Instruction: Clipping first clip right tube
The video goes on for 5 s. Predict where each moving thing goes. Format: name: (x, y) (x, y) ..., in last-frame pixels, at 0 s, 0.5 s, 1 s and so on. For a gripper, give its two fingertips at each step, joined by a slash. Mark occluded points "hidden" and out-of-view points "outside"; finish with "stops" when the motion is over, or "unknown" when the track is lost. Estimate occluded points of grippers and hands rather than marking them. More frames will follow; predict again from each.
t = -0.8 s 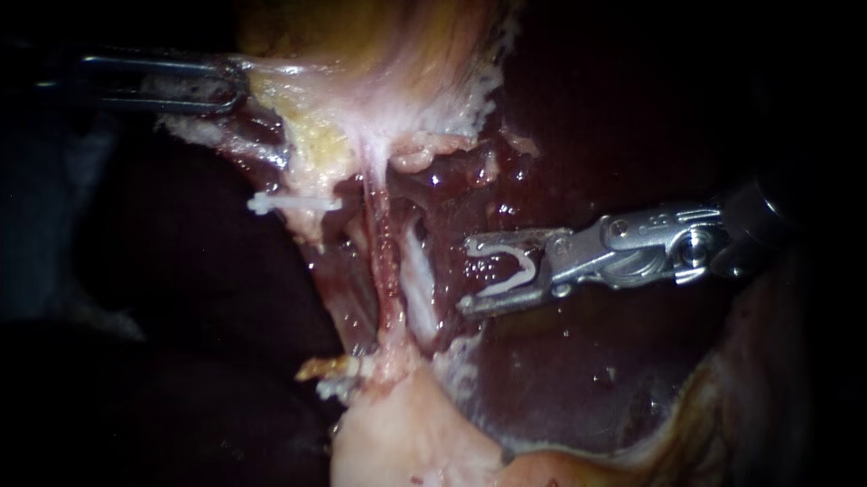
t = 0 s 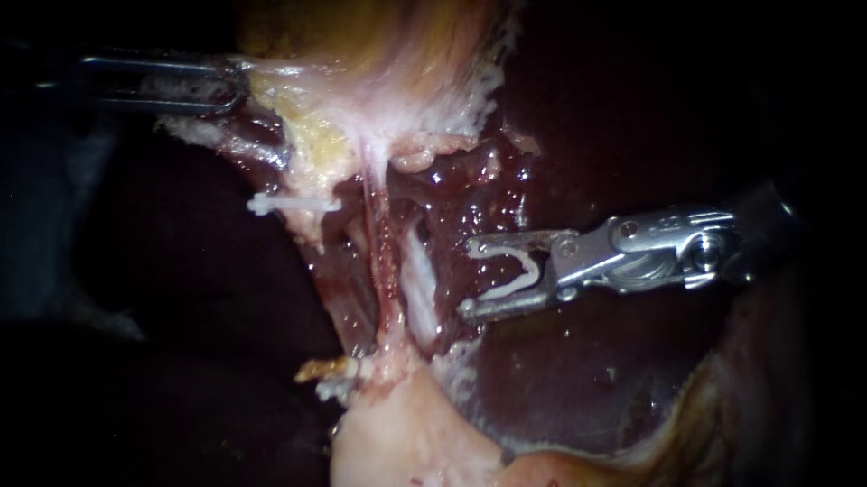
white surgical clip: (511, 272) (495, 288) (473, 299) (449, 309) (426, 316) (403, 322) (381, 329) (376, 334) (371, 360) (367, 383) (366, 386)
thin red tube: (383, 250) (383, 250) (384, 250) (385, 250) (384, 251) (382, 251) (381, 252) (378, 253) (373, 262) (370, 271) (371, 273)
right gripper: (470, 246)/(461, 310) (452, 261)/(445, 329) (429, 273)/(421, 341) (406, 284)/(395, 351) (382, 292)/(372, 357) (358, 299)/(350, 362) (335, 306)/(328, 367) (329, 311)/(323, 374) (322, 336)/(319, 404) (315, 358)/(316, 432) (313, 366)/(315, 429)

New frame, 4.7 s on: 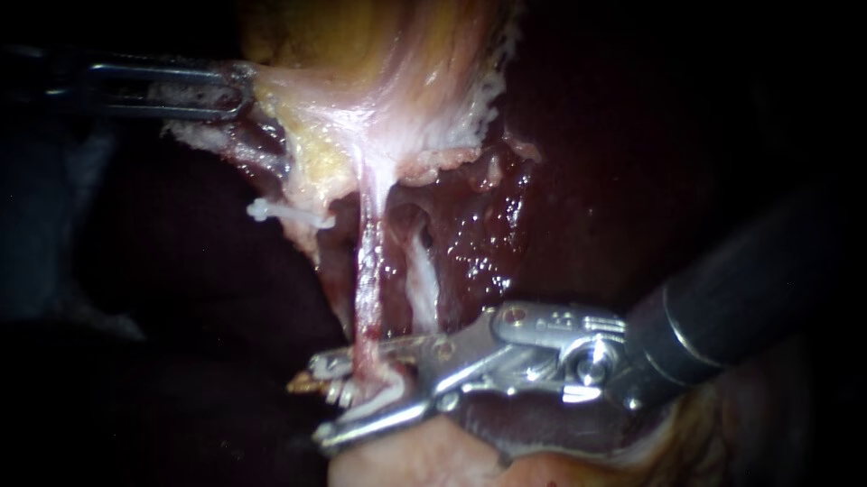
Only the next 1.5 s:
right gripper: (313, 364)/(316, 438) (312, 367)/(315, 422) (312, 369)/(315, 406) (312, 372)/(314, 390)

